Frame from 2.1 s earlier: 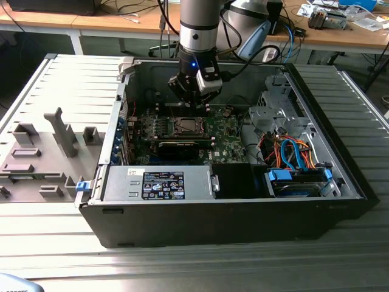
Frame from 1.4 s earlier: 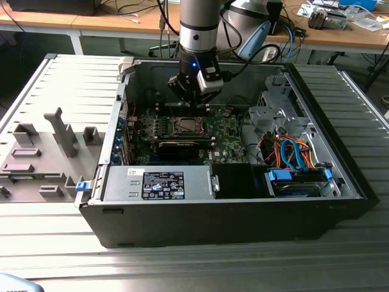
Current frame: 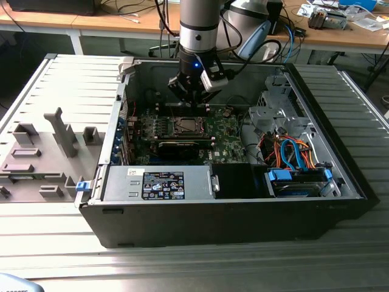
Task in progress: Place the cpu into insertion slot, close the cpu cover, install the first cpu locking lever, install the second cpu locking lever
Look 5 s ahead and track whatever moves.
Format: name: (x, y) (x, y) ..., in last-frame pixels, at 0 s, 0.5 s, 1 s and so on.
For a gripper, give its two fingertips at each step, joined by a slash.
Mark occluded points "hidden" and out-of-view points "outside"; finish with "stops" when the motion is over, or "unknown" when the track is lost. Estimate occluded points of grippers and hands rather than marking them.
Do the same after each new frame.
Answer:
gripper: (194, 115)/(193, 115) (194, 115)/(193, 115) (194, 115)/(193, 115) (193, 115)/(193, 115) (190, 114)/(190, 114) (185, 114)/(185, 114) (182, 114)/(182, 114) (180, 113)/(180, 113) (176, 113)/(176, 113) (173, 113)/(172, 113) (169, 113)/(168, 113)

